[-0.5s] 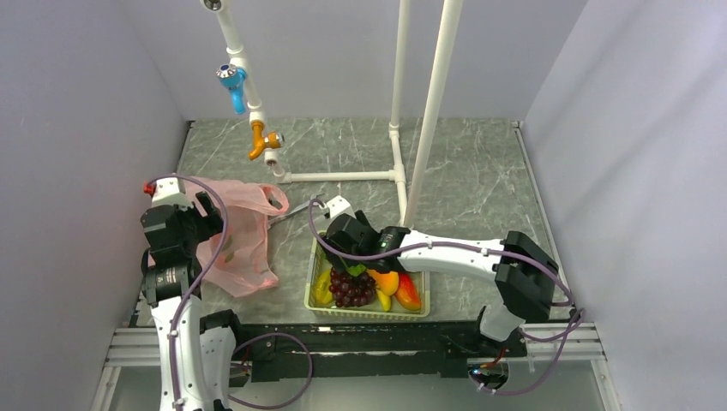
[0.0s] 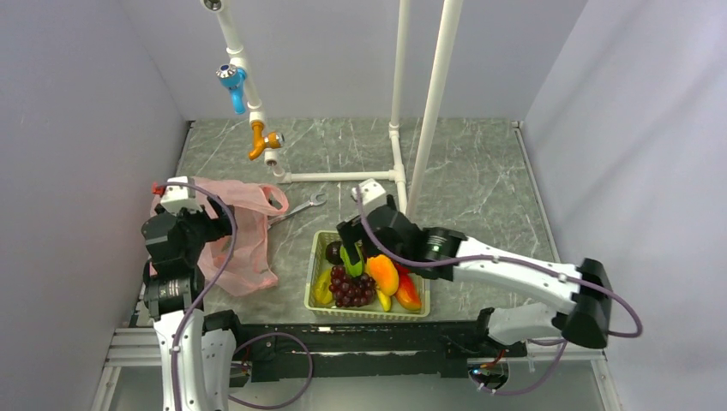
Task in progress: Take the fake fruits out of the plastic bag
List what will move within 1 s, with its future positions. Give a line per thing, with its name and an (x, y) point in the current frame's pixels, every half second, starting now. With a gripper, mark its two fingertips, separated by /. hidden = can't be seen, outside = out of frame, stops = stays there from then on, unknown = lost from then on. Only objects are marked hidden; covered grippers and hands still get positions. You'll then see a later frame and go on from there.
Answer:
robot's left gripper: (200, 211)/(232, 206) (199, 197)/(237, 196) (182, 200)/(227, 204)
robot's right gripper: (345, 241)/(375, 223) (415, 207)/(452, 195) (477, 183)/(519, 181)

